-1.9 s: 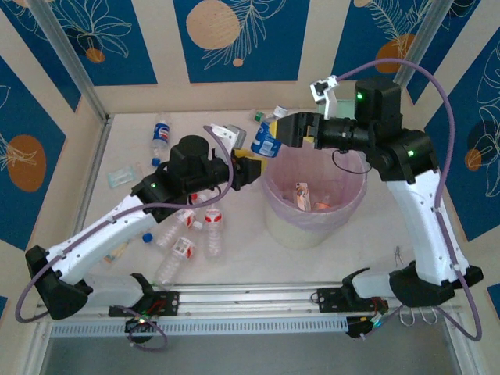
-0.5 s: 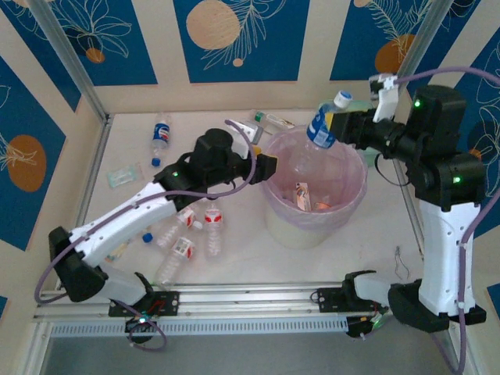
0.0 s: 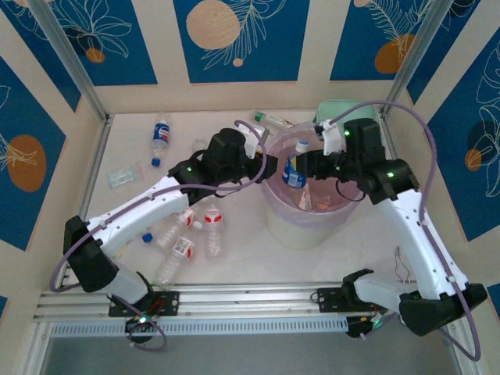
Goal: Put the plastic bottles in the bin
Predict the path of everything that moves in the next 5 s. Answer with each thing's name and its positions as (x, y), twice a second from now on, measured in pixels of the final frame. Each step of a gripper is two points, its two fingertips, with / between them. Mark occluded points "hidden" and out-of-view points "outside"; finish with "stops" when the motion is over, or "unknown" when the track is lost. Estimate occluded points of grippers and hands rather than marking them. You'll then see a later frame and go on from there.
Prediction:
bin with pink liner: (312, 184) (312, 189) (289, 178) (267, 166) (257, 160) (249, 155) (246, 153) (247, 154) (263, 163) (284, 181) (284, 184)
blue-label bottle with white cap: (294, 173) (291, 195) (274, 186) (257, 177) (248, 171) (242, 165) (240, 164) (241, 164) (255, 173) (272, 193) (273, 195)
clear bottle with green neck band: (275, 122) (275, 122) hidden hidden hidden hidden hidden (306, 117) (331, 105) (321, 127) (305, 155)
robot's left gripper: (266, 156)/(276, 160) (273, 151)/(277, 153) (270, 146)/(271, 147) (232, 131)/(232, 131) (203, 124)/(204, 124) (203, 122)/(203, 122) (203, 122)/(204, 121) (207, 124)/(207, 124) (224, 126)/(225, 126) (247, 143)/(247, 143) (248, 147)/(249, 147)
robot's right gripper: (297, 160)/(307, 158) (290, 181)/(299, 181) (289, 157)/(316, 151) (323, 108)/(350, 114) (292, 92)/(313, 103) (273, 125)/(293, 129) (274, 132)/(287, 133) (293, 131)/(305, 134) (331, 116)/(343, 122) (320, 143)/(334, 146) (294, 173)/(309, 172)

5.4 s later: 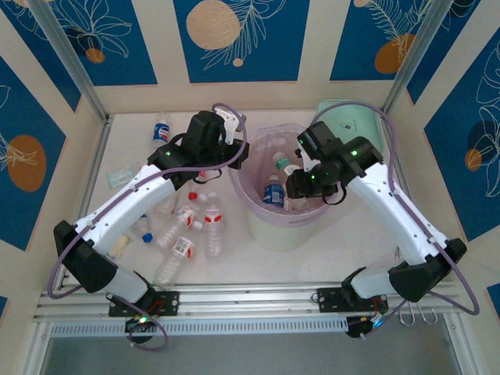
clear bottle with green neck band: (292, 177) (294, 178) (295, 192) (296, 196) stops
Pepsi bottle with blue cap: (160, 138) (160, 138) (160, 138) hidden hidden (160, 138) (164, 138) (165, 139) (178, 130) (202, 119) (227, 126)
robot's left gripper: (248, 149)/(248, 149) (249, 148)/(249, 148) (250, 147)/(253, 148) (242, 146)/(258, 153) (169, 115)/(200, 119) (151, 135)/(176, 130) (153, 149)/(173, 143) (157, 153)/(168, 149) (152, 144)/(162, 141) (193, 145)/(202, 147) (224, 161)/(232, 165)
robot's right gripper: (295, 192)/(310, 190) (296, 190)/(311, 189) (286, 179)/(311, 177) (285, 157)/(312, 154) (321, 154)/(352, 150) (338, 167)/(371, 166) (341, 171)/(375, 172) (337, 175)/(369, 177) (309, 158)/(333, 158) (262, 131)/(285, 127) (240, 100)/(260, 99)

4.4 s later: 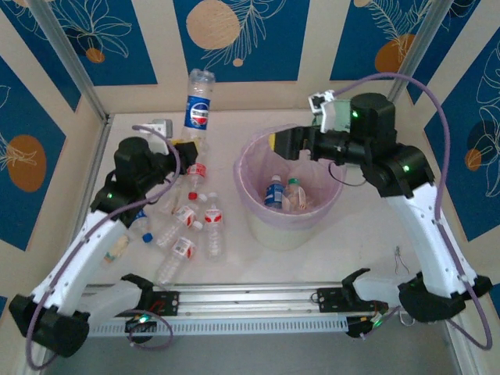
blue-label bottle with white cap: (274, 197) (274, 197) (274, 197) (274, 197) (275, 197) (276, 199) (277, 200) (282, 205) stops
Pepsi bottle with blue cap: (197, 117) (222, 124) (247, 131) (262, 144) (272, 160) (265, 183) (268, 184) (271, 188) stops
robot's left gripper: (184, 141)/(193, 142) (222, 160)/(230, 163) (217, 158)/(236, 166) (227, 158)/(247, 164) (233, 164)/(249, 168) (235, 163)/(250, 167) (233, 162)/(250, 166) (201, 150)/(227, 154) (191, 147)/(217, 149) (193, 161)/(216, 165) (193, 169)/(209, 171)
robot's right gripper: (272, 138)/(293, 134) (241, 103)/(263, 102) (253, 96)/(265, 96) (303, 111)/(317, 102) (268, 138)/(280, 129) (260, 167)/(272, 161) (264, 165)/(277, 162) (280, 160)/(303, 155) (307, 152)/(333, 149) (320, 178)/(347, 177) (319, 182)/(346, 181)

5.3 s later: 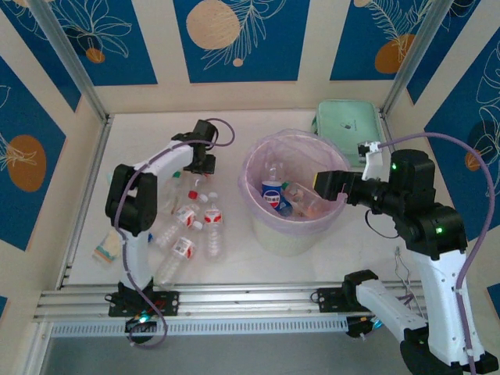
bin with pink liner: (295, 191) (295, 191) (295, 191) (295, 191) (295, 191) (295, 191) (295, 191) (295, 192) (294, 196) (293, 202) (296, 193)
Pepsi bottle with blue cap: (271, 188) (271, 188) (271, 188) (271, 188) (271, 188) (270, 189) (268, 190) (268, 192) (269, 198) (266, 198) (267, 191)
red-label bottle with red cap: (201, 166) (196, 127) (245, 153) (250, 149) (293, 136) (310, 145) (291, 174) (288, 178) (295, 199) (295, 205) (298, 198)
robot's left gripper: (193, 166)/(207, 168) (188, 131)/(201, 133) (233, 157)/(243, 163) (236, 157)/(247, 164) (223, 151)/(249, 165) (236, 168)/(257, 176) (240, 167)/(260, 174) (243, 166)/(262, 172) (246, 164)/(265, 170) (245, 163)/(263, 169) (243, 161)/(263, 167)
robot's right gripper: (316, 176)/(342, 177) (304, 142)/(324, 143) (254, 112)/(274, 109) (252, 118)/(264, 118) (306, 87)/(322, 83) (311, 118)/(329, 113) (288, 143)/(302, 139) (273, 142)/(286, 139) (283, 156)/(297, 151) (279, 176)/(293, 172) (278, 173)/(299, 168)

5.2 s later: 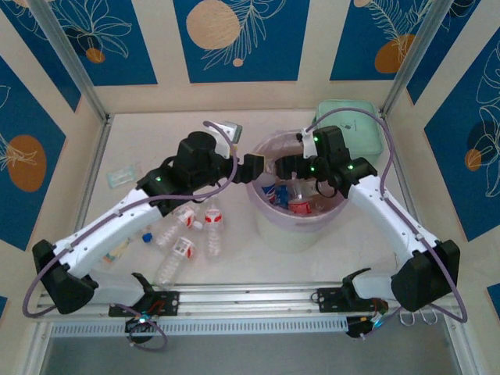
clear bottle with green neck band: (308, 188) (309, 183) (309, 183) (309, 183) (309, 183) (309, 183) (309, 182) (310, 181) stops
Pepsi bottle with blue cap: (268, 187) (273, 178) (273, 170) (273, 170) (273, 170) (273, 170) (273, 170) hidden (273, 170) stops
water bottle with red-white label: (213, 226) (213, 226) (213, 226) (213, 223) (213, 198) (238, 138) (300, 160) (306, 188) (311, 196) stops
robot's left gripper: (237, 150)/(262, 158) (192, 161)/(220, 167) (204, 225)/(229, 230) (204, 235)/(223, 236) (200, 214)/(216, 215) (225, 144)/(240, 153) (282, 165)/(294, 182) (281, 168)/(298, 193) (203, 183)/(231, 202) (161, 242)/(191, 249) (167, 255)/(189, 258)
robot's right gripper: (280, 166)/(306, 161) (282, 145)/(310, 140) (312, 154)/(340, 154) (309, 159)/(336, 159) (308, 158)/(333, 159) (319, 150)/(345, 151) (331, 151)/(358, 156) (315, 152)/(329, 155) (305, 158)/(322, 162) (320, 142)/(344, 149) (325, 140)/(348, 148)

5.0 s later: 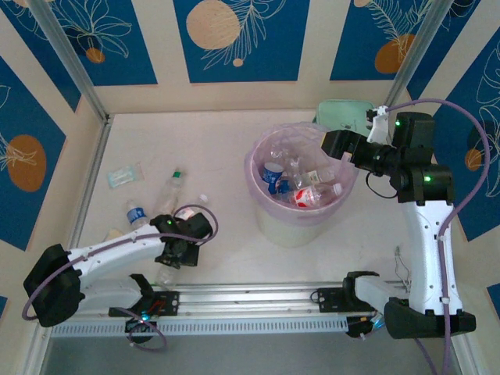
water bottle with red-white label: (178, 255) (196, 226) (225, 146) (284, 135) (308, 173) (300, 177) (294, 177) (293, 178) stops
water bottle with red-white label: (180, 221) (180, 221) (180, 221) (180, 221) (180, 221) (180, 221) (180, 221) (180, 221) (180, 221) (192, 199) (207, 170)
robot's left gripper: (167, 255)/(189, 258) (185, 226)/(202, 229) (208, 151)/(225, 158) (273, 136)/(286, 145) (287, 172)/(297, 183) (286, 179)/(304, 201) (232, 152)/(256, 173) (170, 205)/(199, 212) (164, 223)/(189, 228) (171, 222)/(185, 225) (174, 182)/(189, 184)
robot's right gripper: (325, 140)/(348, 148) (330, 136)/(354, 144) (358, 141)/(380, 150) (353, 174)/(359, 178) (350, 169)/(355, 173) (352, 155)/(364, 161) (312, 158)/(322, 159) (293, 164)/(300, 164) (307, 152)/(319, 154) (335, 151)/(350, 156) (345, 166)/(355, 172)

